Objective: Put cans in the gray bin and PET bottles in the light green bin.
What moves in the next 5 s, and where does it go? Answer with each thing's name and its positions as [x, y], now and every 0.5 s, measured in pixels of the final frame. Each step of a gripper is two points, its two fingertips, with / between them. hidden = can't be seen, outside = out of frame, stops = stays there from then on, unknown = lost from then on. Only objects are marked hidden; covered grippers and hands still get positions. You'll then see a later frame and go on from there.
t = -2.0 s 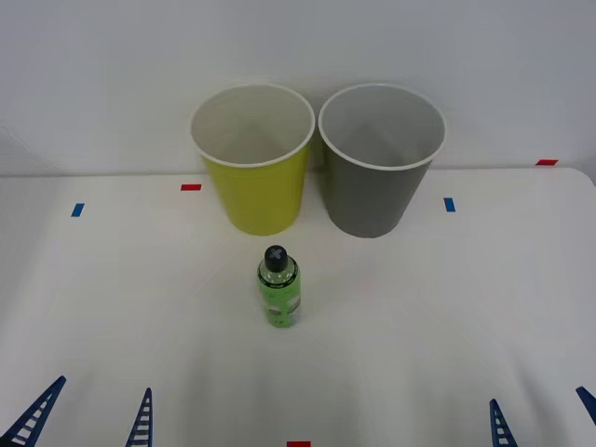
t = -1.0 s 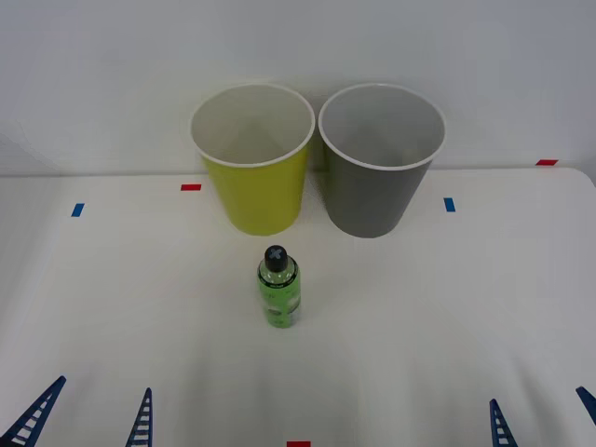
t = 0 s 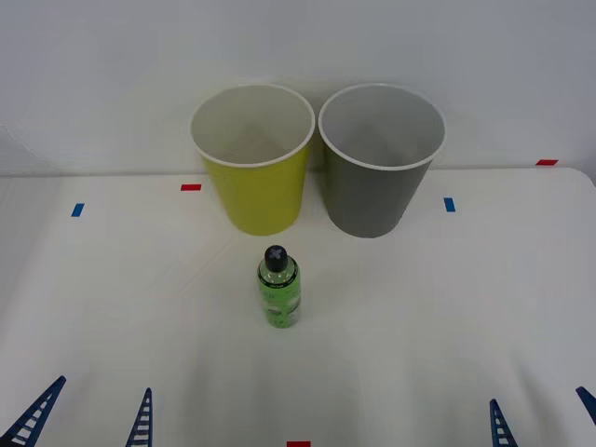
robot's left gripper: [146, 392]/[66, 381] [146, 392]/[66, 381] [146, 392]/[66, 381] [146, 392]/[66, 381] [146, 392]/[66, 381] [152, 397]/[75, 384] [202, 385]/[143, 351] [242, 362]/[189, 323] [274, 346]/[224, 305] [300, 315]/[250, 277] [320, 295]/[270, 261]

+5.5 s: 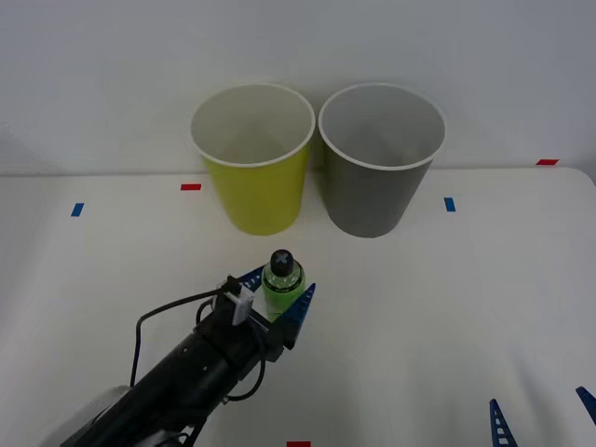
green PET bottle with black cap: [283, 291] [277, 288] [267, 270] [219, 236] [184, 169] [179, 86] [224, 34] [259, 25] [256, 44] [249, 110] [241, 179]
robot's left gripper: [308, 283]/[283, 266] [295, 275]/[286, 269] [283, 259]/[274, 252] [231, 220]/[221, 214] [204, 149]/[193, 143] [205, 64]/[192, 59] [258, 18]/[247, 14] [278, 13]/[266, 10] [270, 26]/[259, 23] [285, 27]/[223, 10] [276, 17]/outside

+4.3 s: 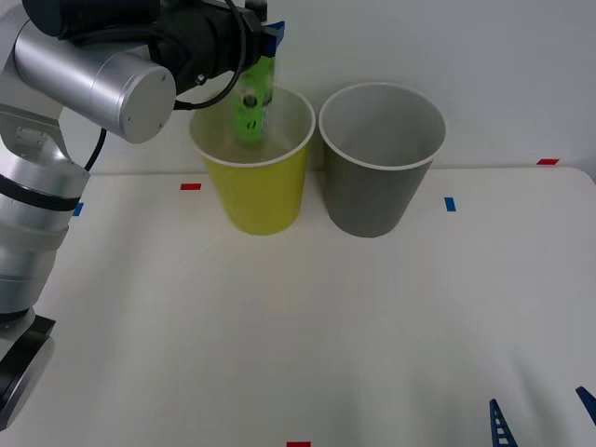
green PET bottle with black cap: [253, 78] [241, 173] stops
robot's left gripper: [280, 28]/[234, 15] [283, 24]/[220, 6] outside [201, 95]/[123, 67] [175, 208]/[103, 192] [166, 215]/[94, 212] [163, 252]/[94, 243] [154, 306]/[85, 295] [143, 376]/[68, 364] [127, 414]/[46, 398] [96, 436]/[3, 430]

